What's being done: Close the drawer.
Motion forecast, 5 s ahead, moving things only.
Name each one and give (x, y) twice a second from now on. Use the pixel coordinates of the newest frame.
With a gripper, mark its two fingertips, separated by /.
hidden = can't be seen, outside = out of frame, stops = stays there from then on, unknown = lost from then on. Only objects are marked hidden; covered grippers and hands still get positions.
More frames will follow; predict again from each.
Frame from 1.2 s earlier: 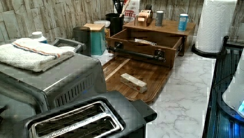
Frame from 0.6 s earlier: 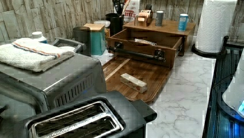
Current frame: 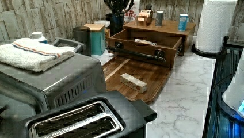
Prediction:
wooden drawer with black handle: (146, 46) (146, 46) (146, 46) (146, 46) (146, 46) (146, 46) (146, 46) (149, 43) (154, 39) (157, 36) (157, 36)
robot gripper: (117, 24)/(119, 23) (115, 38)/(117, 37) (117, 48)/(118, 47) (120, 57)/(122, 57) (125, 67)/(127, 66) (127, 68)/(129, 67) (128, 64)/(130, 63) (132, 58)/(134, 57) (139, 52)/(141, 51) (143, 49)/(145, 48) (144, 48)/(146, 48)

